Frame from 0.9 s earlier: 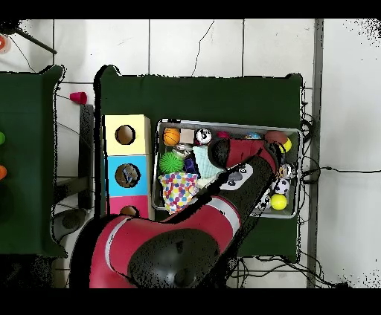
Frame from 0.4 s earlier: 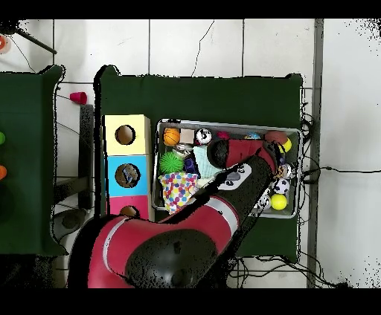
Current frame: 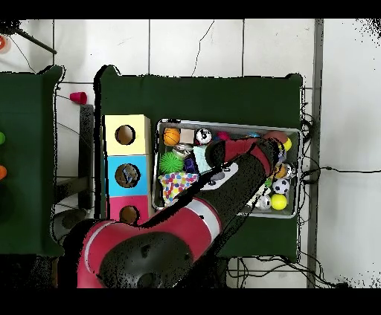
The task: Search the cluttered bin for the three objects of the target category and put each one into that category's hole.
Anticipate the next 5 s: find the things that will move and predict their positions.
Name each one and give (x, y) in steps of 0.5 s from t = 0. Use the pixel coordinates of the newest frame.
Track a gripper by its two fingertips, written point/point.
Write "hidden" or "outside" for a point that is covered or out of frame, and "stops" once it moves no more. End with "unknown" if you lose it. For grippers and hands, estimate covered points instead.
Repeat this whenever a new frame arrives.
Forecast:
gripper: (272, 157)/(278, 167) (283, 153)/(290, 162) (284, 144)/(291, 154) (280, 140)/(287, 151) (290, 142)/(296, 153) (288, 150)/(293, 161) (280, 151)/(284, 161) (279, 152)/(284, 162) (283, 155)/(284, 157) (276, 158)/(277, 161) (261, 163)/(262, 166)

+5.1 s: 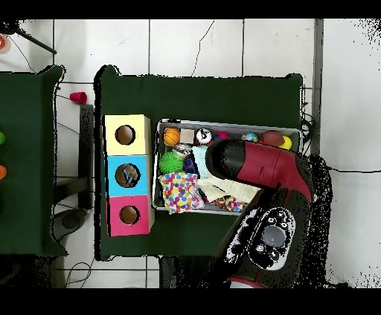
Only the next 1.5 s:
gripper: (256, 160)/(257, 162) (232, 153)/(233, 156) (192, 149)/(192, 151) (159, 154)/(160, 156)

